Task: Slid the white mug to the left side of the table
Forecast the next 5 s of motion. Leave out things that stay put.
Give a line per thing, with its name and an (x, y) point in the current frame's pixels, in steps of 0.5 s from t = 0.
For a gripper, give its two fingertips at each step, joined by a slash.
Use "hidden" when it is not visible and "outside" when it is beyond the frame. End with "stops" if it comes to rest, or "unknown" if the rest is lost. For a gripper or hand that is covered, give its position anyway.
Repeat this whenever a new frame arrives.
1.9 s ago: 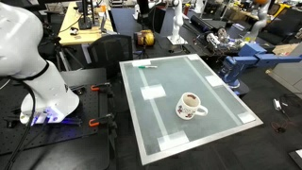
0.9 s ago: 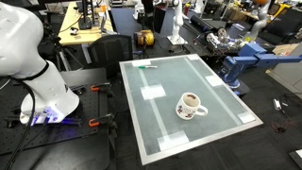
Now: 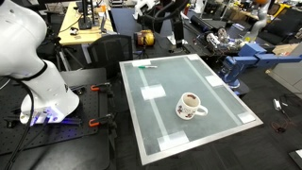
white mug with cartoon print: (190, 106) (190, 106) (190, 106) (190, 106) (190, 106) (190, 106) (190, 106) (190, 106) (190, 106) (190, 102) (191, 98)
gripper: (180, 46)/(177, 33) (186, 65)/(183, 52) (188, 81)/(184, 68) (186, 94)/(183, 80) (186, 96)/(182, 83) (187, 97)/(184, 83) (191, 97)/(187, 85) (192, 99)/(187, 87) (191, 99)/(189, 94) (189, 96)/(189, 95) (188, 91)/(188, 90)

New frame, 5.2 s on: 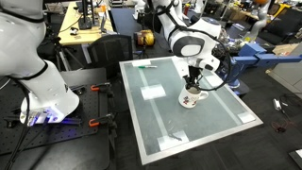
white mug with cartoon print: (191, 96) (190, 90) (189, 84) (188, 79) (186, 74) (184, 71) (183, 67) (183, 65) stops
gripper: (188, 88)/(188, 87) (187, 82)/(187, 81) (185, 77)/(185, 76) (184, 72)/(183, 71) (182, 68)/(181, 67) (180, 65)/(179, 65) (179, 62)/(178, 62) (180, 59)/(179, 59) (180, 58)/(180, 58) (181, 58)/(180, 57) (186, 55)/(181, 52)

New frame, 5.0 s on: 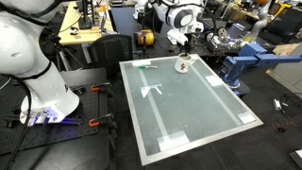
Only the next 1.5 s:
gripper: (186, 55)/(181, 52) (191, 49)/(182, 44) (192, 43)/(183, 37) (187, 41)/(180, 34)

